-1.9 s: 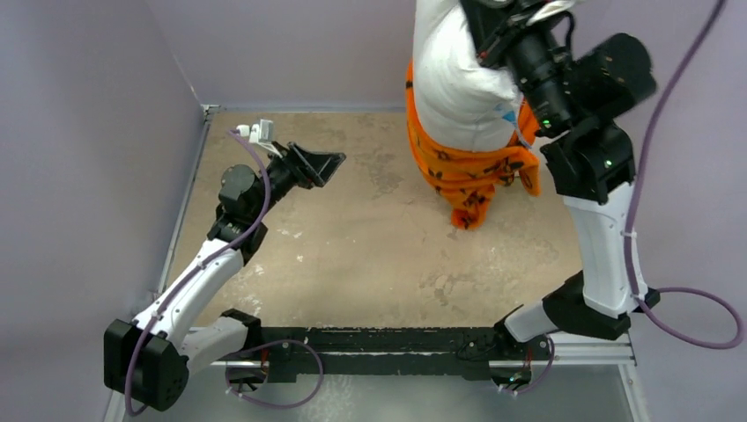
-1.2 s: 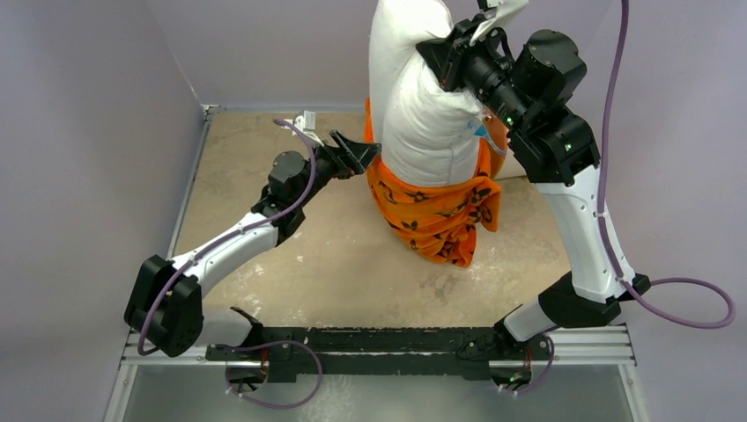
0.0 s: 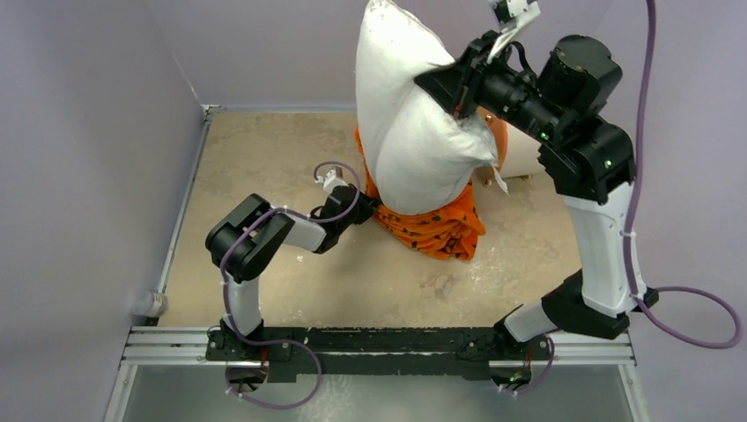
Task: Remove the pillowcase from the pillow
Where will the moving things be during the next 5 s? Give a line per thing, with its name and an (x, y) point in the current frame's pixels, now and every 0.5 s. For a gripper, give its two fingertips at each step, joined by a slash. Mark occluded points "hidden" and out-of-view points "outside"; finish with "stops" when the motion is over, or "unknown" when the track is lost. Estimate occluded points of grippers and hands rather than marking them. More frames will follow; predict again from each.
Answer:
white pillow: (419, 122) (433, 134) (409, 140) (406, 142) (403, 140) (410, 147) (409, 166) stops
orange patterned pillowcase: (425, 212) (414, 221) (403, 228) (403, 230) (403, 229) (403, 233) (409, 251) stops
robot's left gripper: (376, 206)/(377, 205) (351, 195)/(368, 189) (322, 141)/(337, 135) (374, 139)/(375, 138) (349, 144)/(351, 144) (346, 147)/(358, 144) (360, 146)/(375, 145) (354, 145)/(369, 143) (359, 143)/(373, 141) (358, 143)/(373, 142) (367, 141)/(382, 141)
robot's right gripper: (420, 70)/(422, 68) (454, 83)/(457, 80) (415, 91)/(417, 89) (411, 100)/(413, 97) (414, 106)/(415, 103) (430, 127)/(432, 124) (427, 131)/(428, 128) stops

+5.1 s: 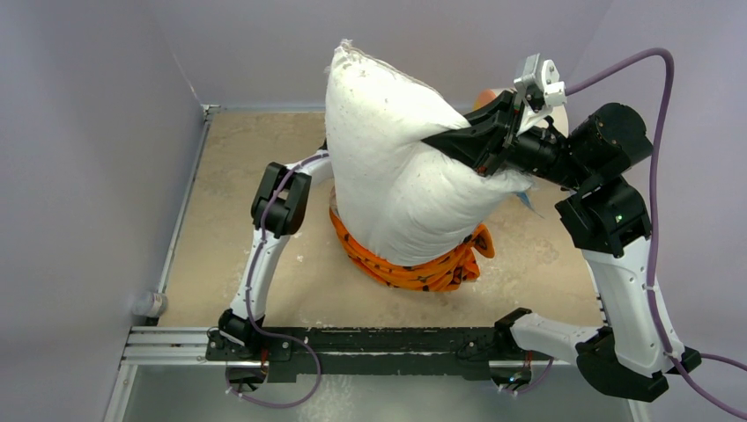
white pillow: (407, 167) (407, 167) (407, 167) (407, 167) (391, 150) (371, 129) (362, 118) (367, 119) (370, 119) (374, 118) (378, 110)
orange patterned pillowcase: (410, 252) (410, 252) (410, 252) (410, 252) (392, 247) (370, 241) (348, 228) (342, 217) (340, 214) (340, 211) (352, 206)
robot's left gripper: (366, 141)/(382, 142) (358, 139)/(375, 140) (344, 140)/(360, 139) (355, 144)/(371, 144) (361, 153)/(377, 153) (327, 138)/(332, 136) (261, 108)/(276, 114) (342, 183)/(353, 195) (383, 207)/(405, 225) (369, 197)/(396, 205) (355, 207)/(357, 208)
robot's right gripper: (426, 131)/(427, 127) (427, 131)/(428, 128) (427, 132)/(428, 129) (426, 132)/(427, 128) (423, 126)/(425, 122) (398, 56)/(399, 53) (396, 19)/(398, 19) (424, 27)/(427, 28) (435, 34)/(438, 35) (441, 37)/(444, 38) (433, 36)/(436, 37)

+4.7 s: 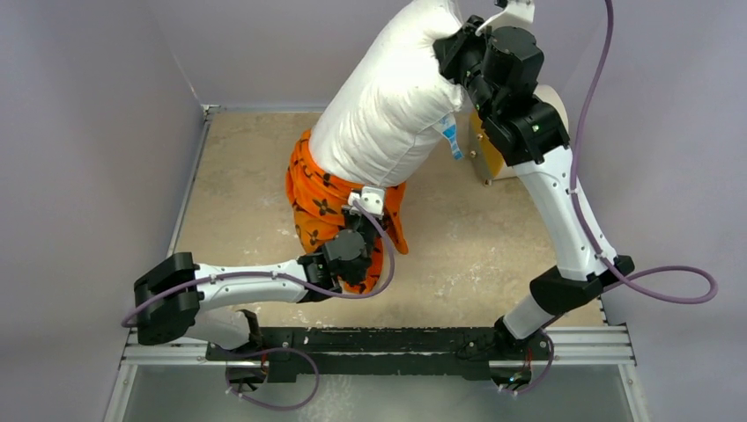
white pillow: (377, 118) (379, 104) (451, 97) (437, 110) (403, 115) (397, 110) (394, 106) (391, 103) (392, 98) (409, 92) (506, 131)
orange patterned pillowcase: (343, 212) (359, 201) (432, 190) (442, 219) (410, 225) (397, 210) (397, 204) (397, 198) (393, 190) (389, 179) (373, 170)
robot's left gripper: (372, 192)/(375, 193) (339, 234)/(341, 234) (316, 247)/(317, 246) (396, 212)/(418, 223) (430, 218)/(460, 243) (400, 190)/(438, 201) (426, 184)/(456, 188) (410, 198)/(412, 198) (399, 211)/(400, 211) (387, 210)/(388, 210) (369, 213)/(370, 212)
robot's right gripper: (441, 40)/(444, 41) (420, 14)/(423, 14) outside outside (422, 13)/(425, 13) (421, 17)/(423, 17) (423, 26)/(425, 26) (406, 36)/(408, 36) (398, 25)/(400, 25) (440, 16)/(442, 16) (639, 24)/(641, 19)

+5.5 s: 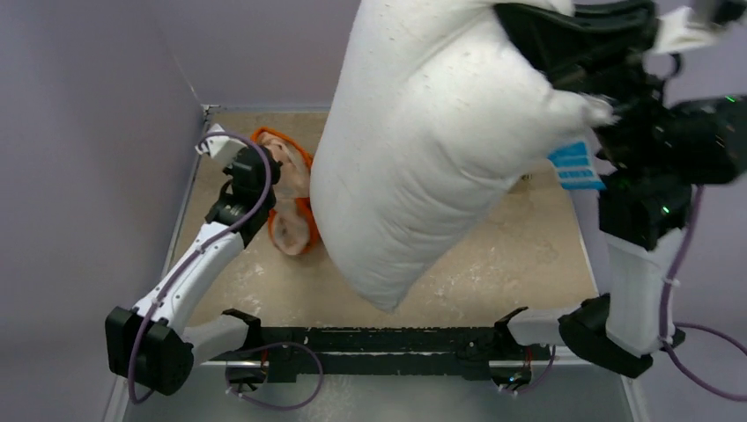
white pillow: (430, 133) (414, 110) (397, 107) (355, 105) (242, 127) (266, 163) (286, 201) (284, 204) (290, 204) (285, 200) (233, 201)
orange patterned pillowcase: (292, 192) (257, 167) (239, 138) (125, 174) (105, 244) (209, 174) (289, 115) (287, 134) (286, 135) (287, 132) (301, 123)
robot's left gripper: (266, 154)/(267, 153) (217, 85)/(218, 84) outside outside outside outside outside outside outside outside outside
robot's right gripper: outside (420, 27)/(423, 26) (389, 3)/(391, 3) (311, 22)/(313, 21) (241, 64)/(241, 63) (286, 44)/(293, 38) (374, 124)/(400, 134) (377, 181)/(406, 191) (383, 207)/(408, 225) (357, 183)/(382, 197) (285, 151)/(308, 149)

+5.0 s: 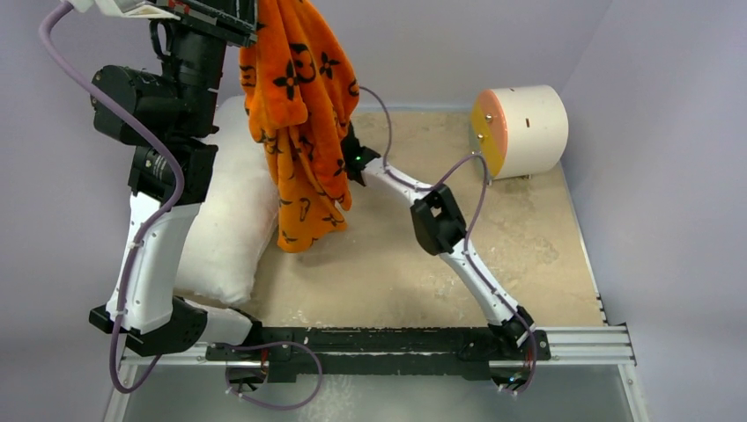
white pillow: (233, 200) (222, 212) (214, 219) stops
orange patterned pillowcase: (301, 122) (324, 151) (339, 181) (340, 212) (344, 219) (346, 225) (347, 229) (345, 221) (326, 222) (312, 232) (287, 230)
robot's left gripper: outside outside (336, 101)/(338, 102) (327, 159)/(328, 159) (347, 151)/(348, 152) (353, 209)/(354, 210) (337, 232)/(337, 233) (316, 154)/(317, 155) (276, 155)/(278, 157) (270, 170)/(272, 171) (208, 178)/(210, 177)
robot's right gripper: (283, 152)/(307, 150) (368, 164)/(393, 167) (362, 172)/(381, 161) (365, 190)/(369, 188) (372, 163)/(392, 152) (362, 178)/(381, 162) (353, 205)/(353, 204) (401, 89)/(403, 88) (389, 202)/(408, 200) (335, 220)/(346, 210) (305, 238)/(323, 223)

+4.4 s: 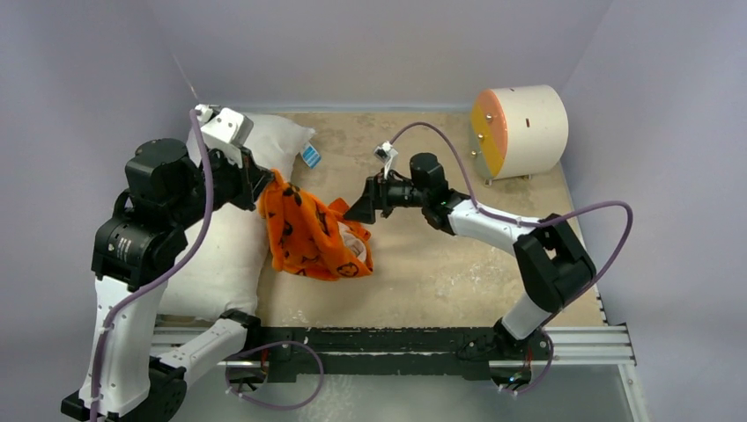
orange patterned pillowcase: (315, 232) (291, 231) (294, 200) (348, 151) (354, 193) (341, 241) (335, 260) (334, 260) (334, 260) (331, 250) (341, 237)
robot's left gripper: (273, 171)/(275, 172) (217, 172)/(220, 171) (183, 171)/(186, 170) (243, 72)/(245, 71) (226, 105)/(228, 104) (291, 154)/(293, 155) (284, 147)/(286, 147) (275, 143)/(277, 143) (273, 144)/(275, 143) (269, 144)/(271, 144) (279, 134)/(281, 133)
robot's right gripper: (343, 218)/(354, 208) (310, 238)/(327, 224) (312, 202)/(312, 202) (415, 82)/(416, 82) (439, 134)/(460, 122) (390, 162)/(419, 145) (350, 208)/(372, 189) (310, 268)/(331, 243) (327, 315)/(340, 299) (347, 301)/(347, 301) (378, 245)/(379, 245)

